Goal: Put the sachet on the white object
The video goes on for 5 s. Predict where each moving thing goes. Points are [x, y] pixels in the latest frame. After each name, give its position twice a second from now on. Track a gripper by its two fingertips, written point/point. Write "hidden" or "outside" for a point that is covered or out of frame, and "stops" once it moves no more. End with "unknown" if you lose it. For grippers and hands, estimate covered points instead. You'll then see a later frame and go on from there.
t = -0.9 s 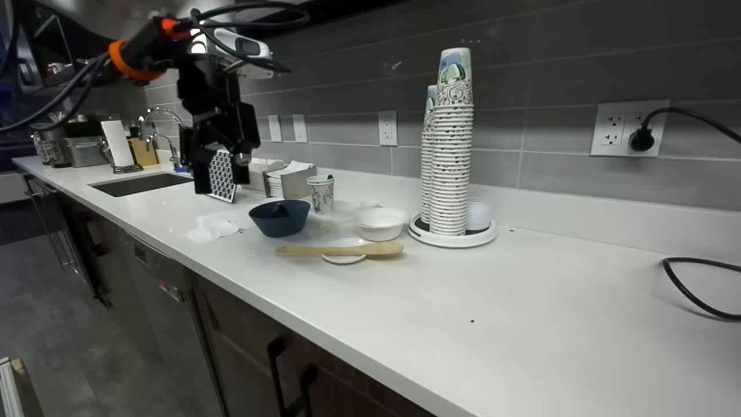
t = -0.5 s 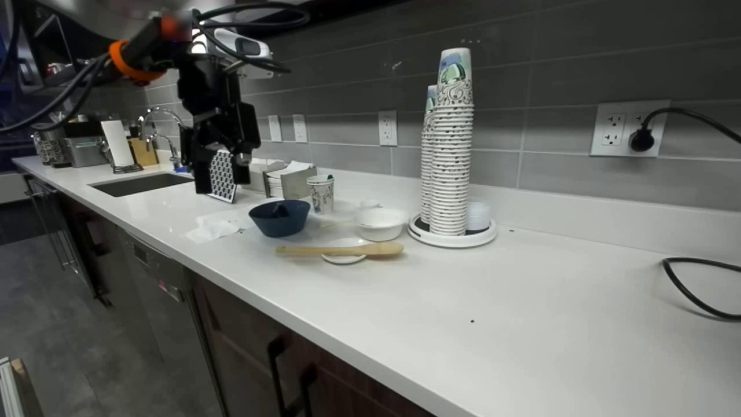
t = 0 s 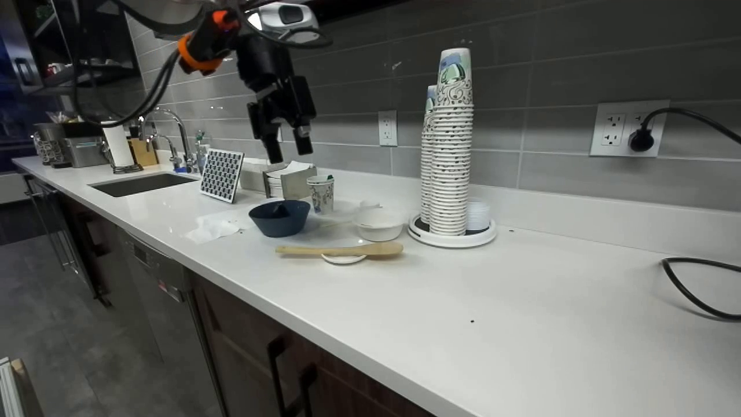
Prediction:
gripper: [307, 153]/[281, 162] [347, 151]/[324, 150] [345, 155]/[322, 153] [327, 203]/[311, 189] [337, 200]/[321, 187] [343, 198]/[327, 186] [377, 197]/[357, 191] [380, 208]/[361, 202] [380, 222]/[363, 214] [382, 227]/[368, 219] [391, 238]/[382, 231]

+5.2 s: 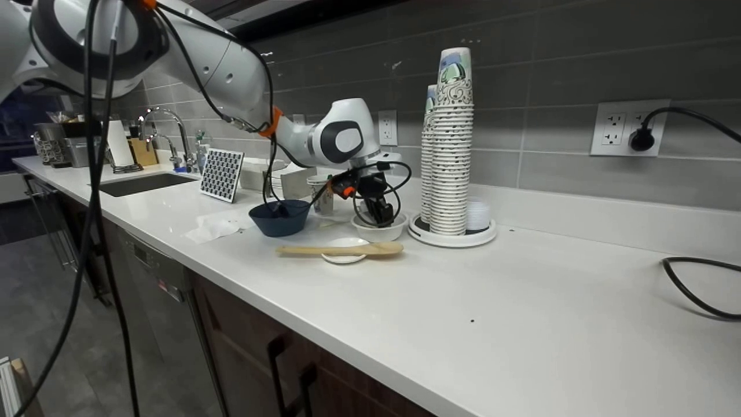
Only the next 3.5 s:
yellow sachet: hidden [373, 219] [375, 193] [351, 206] [348, 221] [346, 236] [344, 247] [344, 247]
gripper: [389, 236]/[383, 232] [380, 224]/[380, 223] [387, 192]/[387, 192] [355, 213]/[355, 213] [354, 224]/[354, 223] [352, 233]/[352, 230] [338, 225]/[337, 212] [328, 183]/[312, 164]

